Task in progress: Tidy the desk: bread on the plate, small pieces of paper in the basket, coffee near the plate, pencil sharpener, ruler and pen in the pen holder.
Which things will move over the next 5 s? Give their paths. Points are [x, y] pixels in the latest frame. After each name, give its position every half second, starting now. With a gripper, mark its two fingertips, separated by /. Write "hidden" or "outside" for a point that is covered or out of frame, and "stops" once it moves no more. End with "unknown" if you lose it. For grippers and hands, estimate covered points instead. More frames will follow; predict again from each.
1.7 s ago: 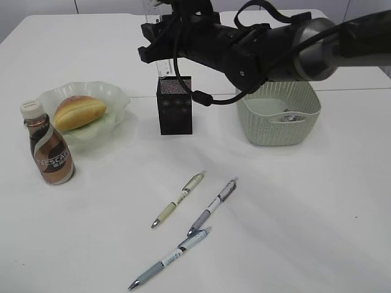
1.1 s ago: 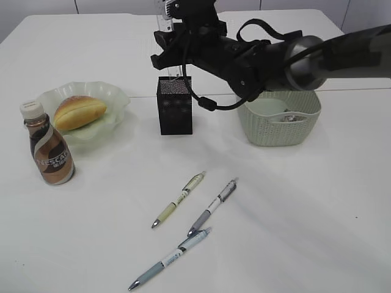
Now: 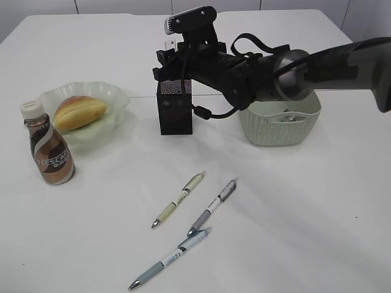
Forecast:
clear plastic ruler: [174, 74] [170, 96] [170, 97] [170, 97] [170, 97] hidden hidden hidden hidden hidden hidden
pale yellow pen: [179, 199] [179, 199] [179, 199] [179, 199] [179, 199] [179, 199] [179, 199] [179, 199] [178, 199] [178, 186] [178, 173]
robot's left gripper: outside outside outside outside [104, 132]/[127, 139] [154, 144]/[173, 151] [170, 183]/[187, 192] [168, 194]/[185, 204] [171, 197]/[181, 203] [174, 200]/[178, 202] [180, 181]/[183, 182]
robot's right gripper: [165, 55]/[182, 49] [176, 51]/[196, 44] [208, 55]/[232, 53] [229, 77]/[257, 75] [249, 52]/[277, 51] [367, 60]/outside [371, 87]/outside stops

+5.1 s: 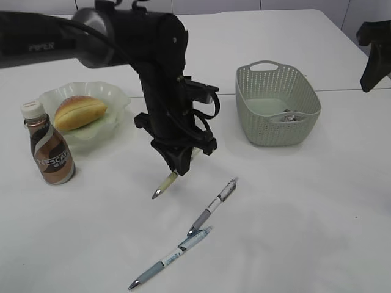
pale yellow pen: [178, 171] [166, 165] [186, 92] [175, 44] [173, 49] [175, 74] [176, 99] hidden hidden hidden hidden
robot's left gripper: [180, 172]/[183, 173] [164, 169]/[167, 170] [187, 103]/[190, 104] [173, 15]/[176, 16] [178, 56]/[181, 56] [175, 65]/[186, 66] [168, 50]/[187, 50] [174, 85]/[194, 88] [184, 175]/[201, 182] [199, 188]/[215, 196] [210, 195]/[225, 203]

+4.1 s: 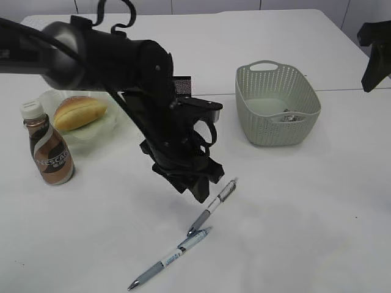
grey and white pen: [213, 207] [213, 207] [213, 207] [213, 207] [213, 208] [210, 203] [195, 181] [179, 139] [181, 63] [175, 31] [181, 62]
robot's left gripper: [187, 189]/[203, 197] [202, 188]/[217, 195] [208, 198]/[222, 206] [203, 199]/[216, 208] [208, 206]/[218, 213] [212, 209]/[214, 211] [196, 186]/[199, 188] [173, 154]/[176, 156] [181, 48]/[185, 48] [178, 30]/[182, 30] [183, 66]/[188, 66]

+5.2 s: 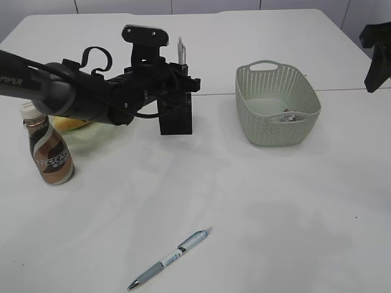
grey and white pen: [182, 72] [177, 84] [172, 96] hidden hidden hidden [172, 96] stops
light blue pen: [170, 258] [170, 258] [170, 258] [170, 258] [170, 258] [170, 258] [170, 258] [170, 258] [170, 257] [170, 255] [185, 212]
robot's left gripper: [182, 70]/[189, 71] [177, 64]/[194, 66] [156, 78]/[175, 85] [143, 167]/[158, 181] [164, 217]/[179, 230] [166, 241]/[180, 255] [166, 248]/[180, 262] [163, 255]/[176, 270] [163, 259]/[172, 270] [164, 264]/[167, 267] [182, 224]/[185, 227]

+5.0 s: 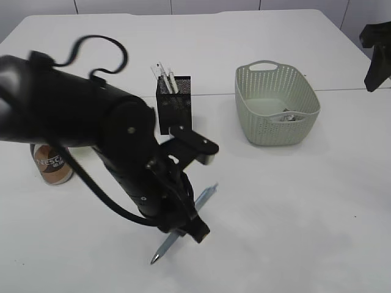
light blue pen: [185, 223] [189, 77] [182, 28] [172, 36] [168, 56] [174, 73] [181, 90] stops
robot's left gripper: [179, 233]/[182, 236] [205, 92]/[209, 94] [171, 17]/[175, 17] [180, 42]/[183, 42] [172, 61]/[175, 61] [173, 76]/[177, 76] [165, 86]/[186, 87] [158, 46]/[182, 47] [118, 53]/[144, 58] [57, 91]/[90, 97] [23, 94]/[59, 99]
robot's right gripper: [371, 86]/outside [371, 86]/outside [373, 85]/outside [377, 86]/outside [377, 85]/outside [378, 85]/outside [377, 85]/outside [377, 85]/outside [359, 75]/[385, 78] [341, 76]/[369, 78] [352, 100]/[388, 100]

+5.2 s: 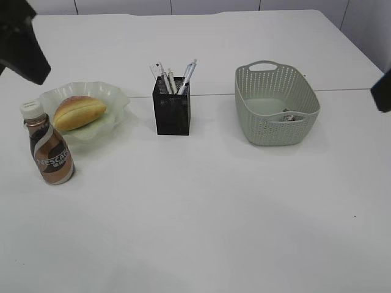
robot's left gripper: [4, 71]/[41, 75] outside outside stops
robot's right gripper: [373, 98]/outside outside stops

